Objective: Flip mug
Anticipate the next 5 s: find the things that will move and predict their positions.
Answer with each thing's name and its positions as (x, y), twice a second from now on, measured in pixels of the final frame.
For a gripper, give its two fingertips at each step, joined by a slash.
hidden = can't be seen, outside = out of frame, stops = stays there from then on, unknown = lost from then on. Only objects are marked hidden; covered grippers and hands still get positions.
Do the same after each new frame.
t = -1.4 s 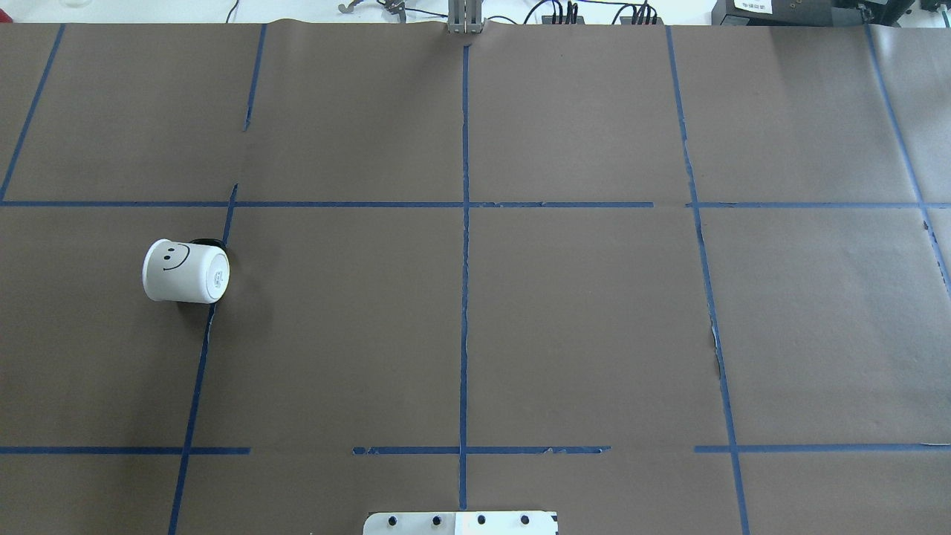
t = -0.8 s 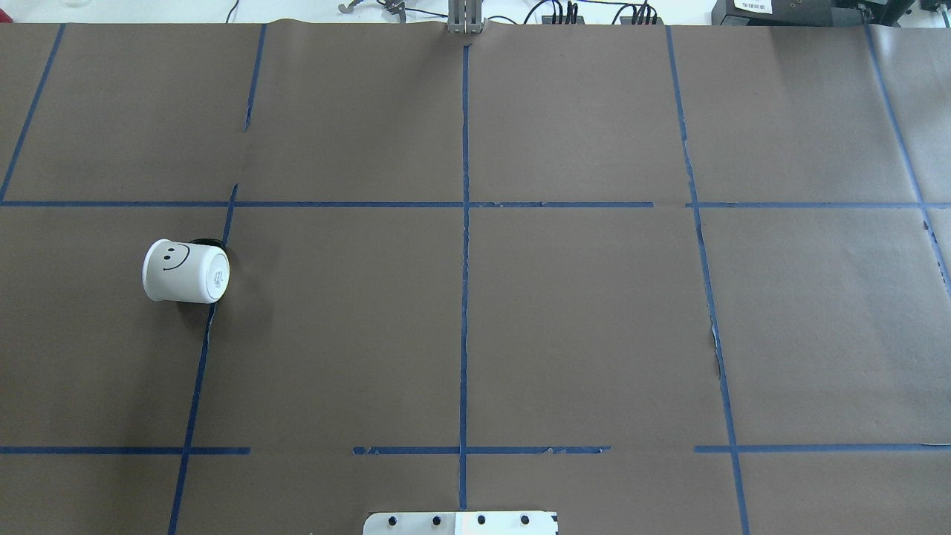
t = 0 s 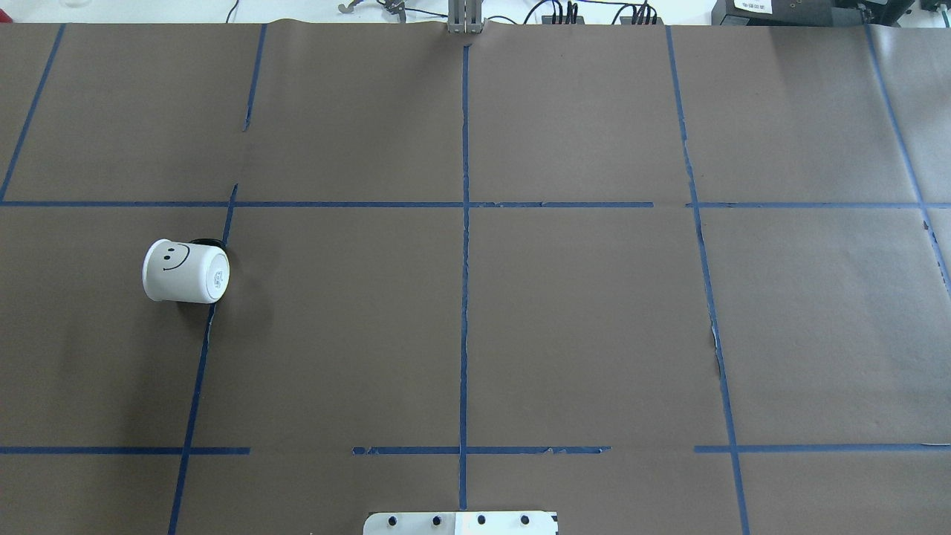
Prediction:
white smiley mug with black handle: (186, 270) (186, 270) (186, 271) (187, 272) (189, 273) (191, 273) (209, 265) (239, 251) (294, 235) (361, 236) (415, 243)
robot's left gripper: outside outside (44, 216)/(79, 202) (117, 240)/(138, 229) (152, 263)/(167, 254) (185, 268)/(194, 258) (208, 262)/(211, 257) (254, 234)/(254, 233) (309, 208)/(310, 206) (391, 195)/(393, 194) (454, 228)/(456, 227)

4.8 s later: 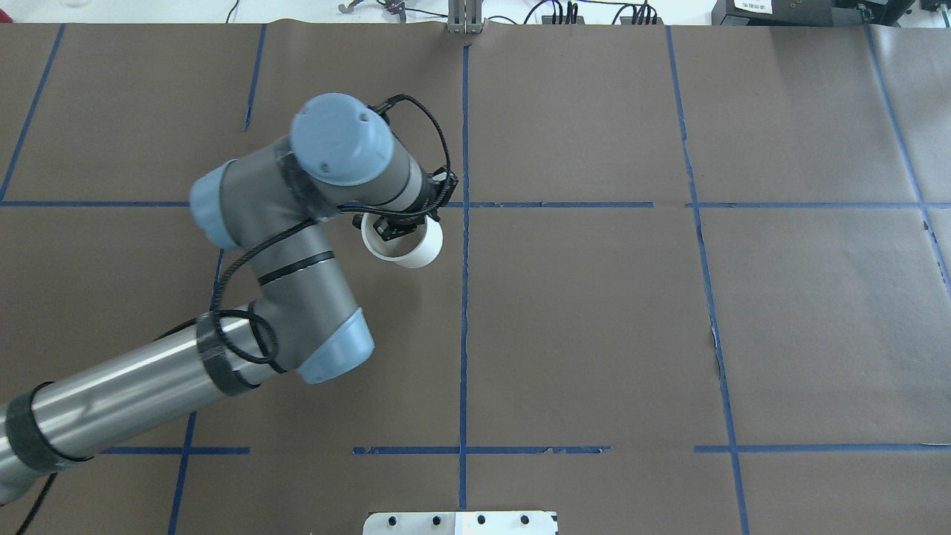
white smiley mug with black handle: (403, 236) (436, 254) (456, 266) stops
robot's left gripper: (428, 218)/(430, 216) (474, 246)/(476, 245) (469, 265)/(481, 259) (440, 262)/(493, 236) (316, 212)/(380, 198) (91, 168)/(159, 179) outside outside outside outside outside

